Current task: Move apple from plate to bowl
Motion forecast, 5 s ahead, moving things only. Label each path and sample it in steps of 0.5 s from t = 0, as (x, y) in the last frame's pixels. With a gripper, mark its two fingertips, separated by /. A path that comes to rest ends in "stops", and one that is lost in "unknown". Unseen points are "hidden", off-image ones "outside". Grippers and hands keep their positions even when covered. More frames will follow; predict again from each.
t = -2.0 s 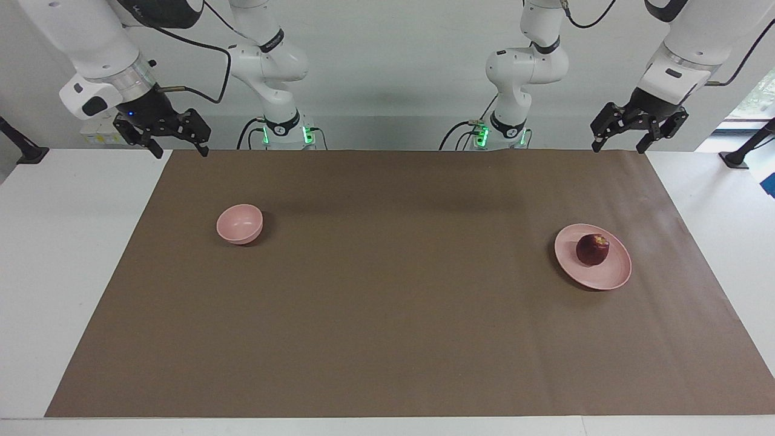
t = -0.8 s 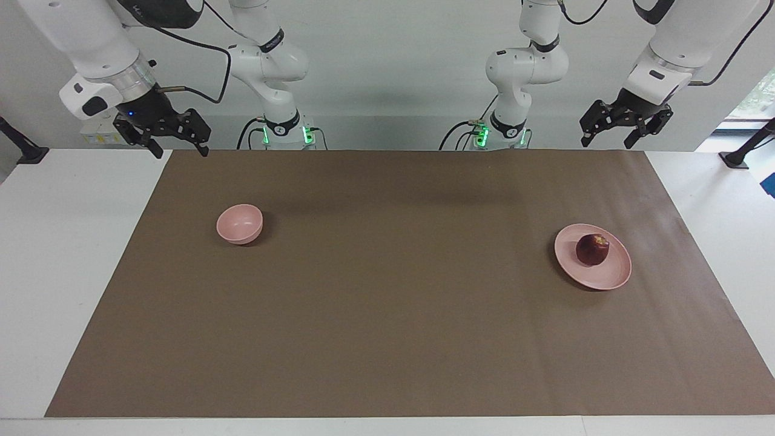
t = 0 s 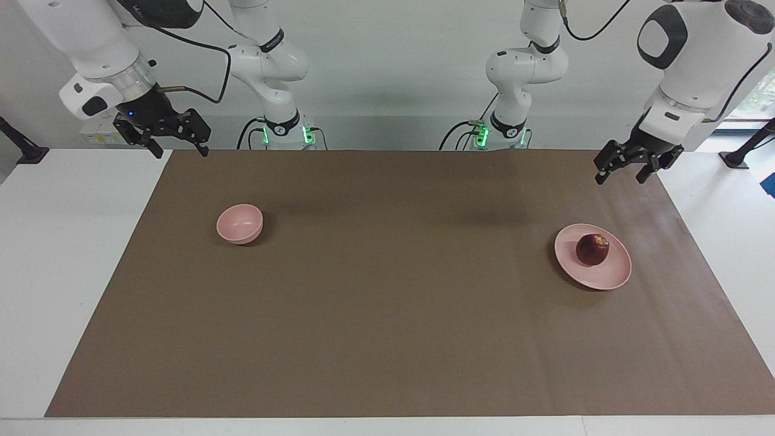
red apple: (592, 249) (592, 249) (592, 249) (594, 249) (594, 248) (594, 249) (585, 248) (511, 244) (445, 238) (404, 234) (394, 227)
robot's left gripper: (602, 182)/(640, 181) (606, 225)/(638, 221) (591, 250)/(620, 245) (585, 251)/(613, 246) (579, 250)/(606, 245) (581, 250)/(602, 247) (572, 247)/(593, 244) (493, 244)/(514, 240) (424, 240)/(444, 235) (392, 234)/(411, 230) (379, 233)/(399, 230)
robot's right gripper: (162, 155)/(204, 153) (162, 155)/(204, 153) (162, 155)/(204, 153) (162, 155)/(204, 153) (162, 155)/(204, 153) (162, 155)/(204, 153) (162, 154)/(205, 153) (166, 150)/(207, 149) (234, 173)/(263, 182) (302, 200)/(317, 220) (333, 212)/(341, 236)

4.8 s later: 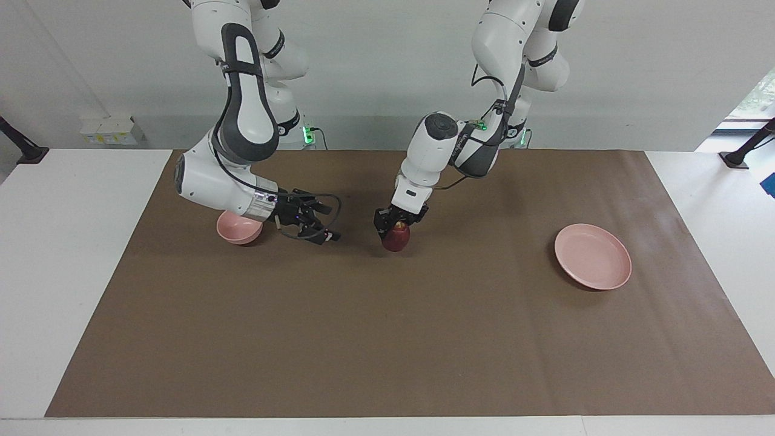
red apple: (395, 236) (393, 215) (388, 204) (383, 193) (382, 195) (381, 195) (381, 195) (375, 197) (340, 211) (284, 223) (240, 225)
robot's left gripper: (382, 237)/(401, 233) (379, 214)/(400, 214) (368, 186)/(390, 194) (369, 186)/(390, 196) (368, 189)/(389, 199) (367, 189)/(388, 199) (367, 189)/(388, 199) (361, 178)/(392, 194) (398, 171)/(430, 184) (463, 184)/(500, 189) (536, 177)/(575, 179)
robot's right gripper: (326, 211)/(335, 234) (339, 212)/(344, 236) (350, 210)/(353, 236) (357, 205)/(360, 232) (369, 194)/(375, 219) (372, 182)/(379, 206) (375, 185)/(381, 203) (373, 187)/(379, 204) (331, 205)/(341, 218) (269, 220)/(286, 229) (222, 218)/(243, 225)

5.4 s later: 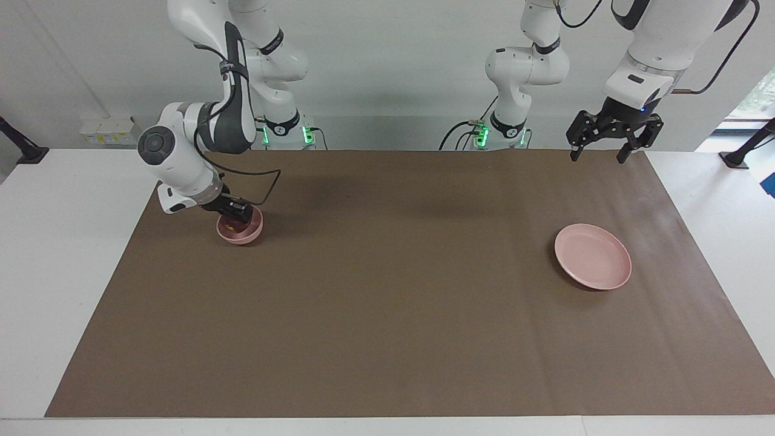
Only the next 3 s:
robot's left gripper: (575, 158)/(619, 160) (582, 156)/(627, 156) (583, 155)/(627, 156) (586, 155)/(630, 155) (589, 154)/(633, 154) stops
robot's right gripper: (226, 213)/(246, 219) (218, 215)/(248, 223) (178, 209)/(213, 215) (178, 177)/(219, 180) (176, 163)/(219, 166) stops

